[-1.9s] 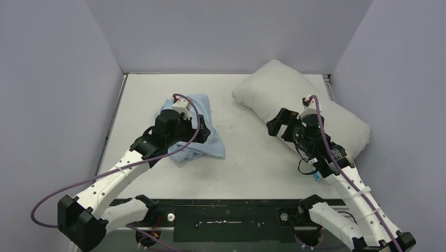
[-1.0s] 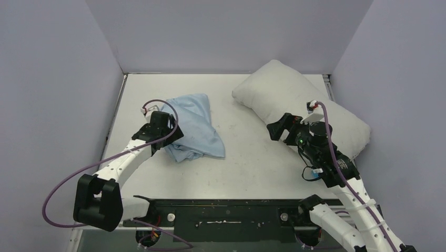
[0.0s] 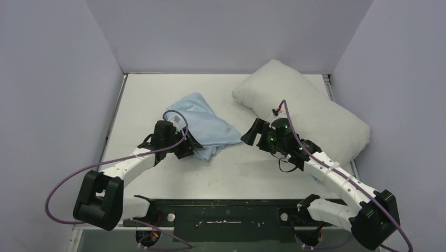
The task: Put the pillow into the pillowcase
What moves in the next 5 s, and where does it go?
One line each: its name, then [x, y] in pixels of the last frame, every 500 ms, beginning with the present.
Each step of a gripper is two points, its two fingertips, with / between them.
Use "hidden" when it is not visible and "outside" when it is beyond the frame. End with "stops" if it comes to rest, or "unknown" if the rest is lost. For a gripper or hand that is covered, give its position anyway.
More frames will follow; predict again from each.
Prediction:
light blue pillowcase: [201, 127] [201, 127] [201, 127] [201, 127] [204, 126] [219, 119] [231, 123] [235, 128] [235, 131] [235, 131] [249, 125]
robot's left gripper: [194, 152]/[202, 147] [180, 143]/[198, 142] [178, 145]/[197, 145] [176, 144]/[195, 144] [171, 144]/[191, 143] [177, 145]/[195, 145] [183, 148]/[198, 144] [201, 162]/[211, 157] [208, 168]/[217, 162] [213, 166]/[220, 161] [213, 137]/[214, 137]
robot's right gripper: [242, 138]/[258, 144] [236, 136]/[245, 144] [236, 137]/[242, 144] [238, 137]/[244, 143] [243, 125]/[245, 126] [266, 62]/[267, 63] [284, 53]/[285, 54] [281, 82]/[282, 83] [282, 88]/[283, 89] [280, 89]/[281, 90] [293, 86]/[294, 87]

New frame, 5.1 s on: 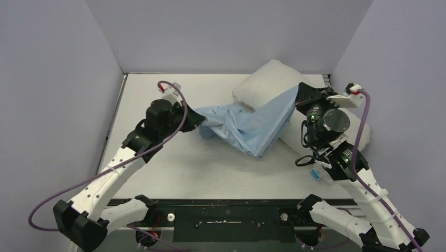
light blue pillowcase: [252, 123] [233, 128] [231, 142] [220, 109] [228, 116] [248, 149] [217, 139] [196, 138] [191, 141] stops
robot's left gripper: [203, 118]/[205, 118] [137, 92]/[139, 92] [146, 111]/[147, 111] [118, 100]/[120, 99] [118, 103]/[120, 103] [153, 124]/[155, 123] [134, 141]/[135, 140] [124, 151]/[130, 144] [146, 134]/[161, 127] [163, 130]/[184, 129] [162, 134]/[183, 133]
robot's right gripper: [303, 83]/[305, 84] [403, 86]/[404, 88] [327, 75]/[329, 76] [332, 42]/[334, 43] [420, 60]/[421, 62] [318, 40]/[321, 41] [246, 41]/[247, 41] [231, 57]/[247, 57] [248, 89]/[266, 89] [266, 99]/[288, 95] [270, 99]/[292, 91]

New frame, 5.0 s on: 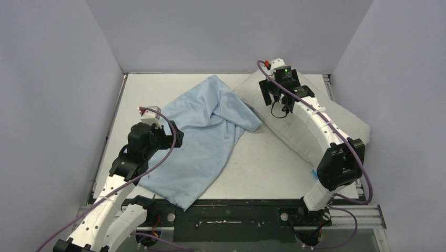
light blue pillowcase: [191, 141] [191, 141] [191, 141] [191, 141] [191, 141] [191, 141] [192, 141] [201, 133] [217, 120] stops
white pillow: [305, 118] [305, 119] [307, 120] [307, 122] [303, 125] [305, 125] [307, 125] [308, 127] [308, 132] [307, 136] [307, 136]
robot's left gripper: [162, 133]/[183, 133] [161, 133]/[183, 133] [159, 133]/[181, 132] [168, 137]/[188, 135] [197, 138]/[212, 140] [212, 146]/[226, 147] [227, 149]/[230, 150] [238, 125]/[239, 125] [241, 94]/[248, 93] [212, 119]/[220, 123] [217, 155]/[220, 164]
robot's right gripper: [270, 98]/[292, 91] [271, 102]/[281, 97] [284, 96]/[286, 95] [295, 96]/[297, 95] [296, 103]/[299, 103] [304, 104]/[307, 104] [308, 106]/[311, 106] [311, 109]/[314, 110] [311, 115]/[313, 115] [306, 118]/[309, 118] [306, 119]/[309, 119]

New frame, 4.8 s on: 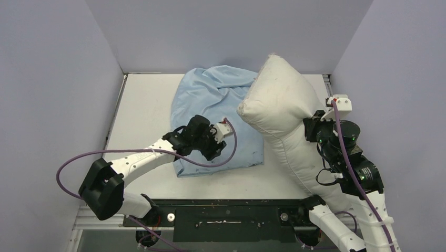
white pillow: [307, 136] [307, 136] [307, 136] [309, 136] [310, 138] [310, 138] [310, 142] [298, 153] [289, 160] [283, 165] [278, 170]
robot's left gripper: [215, 145]/[220, 153] [219, 164]/[220, 174] [216, 165]/[217, 175] [218, 164]/[218, 165] [220, 160]/[221, 163] [218, 159]/[220, 170] [217, 159]/[217, 160] [215, 134]/[215, 135] [211, 125]/[212, 126] [211, 117]/[212, 117] [211, 116]/[212, 117]
robot's right gripper: [306, 119]/[309, 119] [306, 119]/[309, 119] [307, 120]/[310, 120] [309, 120]/[311, 120] [310, 121]/[312, 121] [310, 121]/[313, 121] [310, 124]/[313, 124] [288, 146]/[290, 145] [277, 157]/[279, 157] [272, 163]/[274, 162] [270, 168]/[271, 167]

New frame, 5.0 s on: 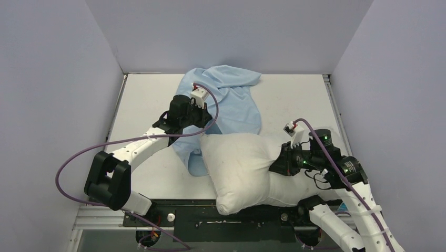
white pillow: [278, 171] [293, 157] [291, 159] [290, 160] [288, 162] [278, 167] [280, 164] [287, 161] [291, 160] [293, 160] [298, 160]
robot's left gripper: [211, 116]/[212, 117] [210, 120]/[211, 121] [214, 121]/[215, 122] [211, 125]/[212, 125] [209, 126]/[210, 127] [208, 126]/[209, 127] [204, 126]/[205, 127] [200, 124]/[207, 129] [206, 139]/[217, 145] [203, 141]/[208, 143] [194, 135]/[196, 136]
robot's right gripper: [269, 168]/[271, 167] [281, 150]/[283, 149] [265, 151]/[274, 149] [248, 119]/[268, 111] [237, 131]/[241, 128] [231, 147]/[232, 145] [234, 134]/[236, 133] [254, 124]/[256, 124] [254, 124]/[256, 124] [257, 124]/[259, 123] [261, 124]/[263, 123]

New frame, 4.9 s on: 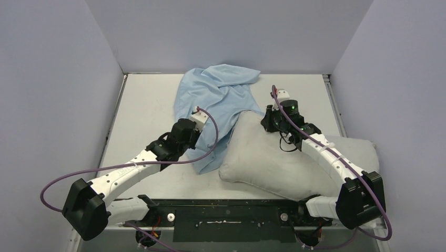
white pillow: [298, 160] [297, 161] [297, 162] [291, 169] [289, 169] [288, 163] [290, 156] [291, 154] [291, 155] [290, 154] [287, 153]
robot's left gripper: [192, 133]/[195, 134] [202, 140]/[213, 146] [201, 146]/[213, 149] [208, 136]/[209, 136] [208, 130]/[209, 130] [208, 132]/[209, 133] [213, 139]/[213, 140] [215, 145]/[216, 146] stops
robot's right gripper: [262, 123]/[264, 122] [261, 126]/[263, 126] [260, 126]/[262, 126] [252, 137]/[254, 136] [241, 153]/[243, 152] [245, 126]/[247, 126] [257, 114]/[259, 114] [262, 106]/[265, 109] [245, 116]/[265, 109] [233, 147]/[246, 131] [233, 127]/[234, 126]

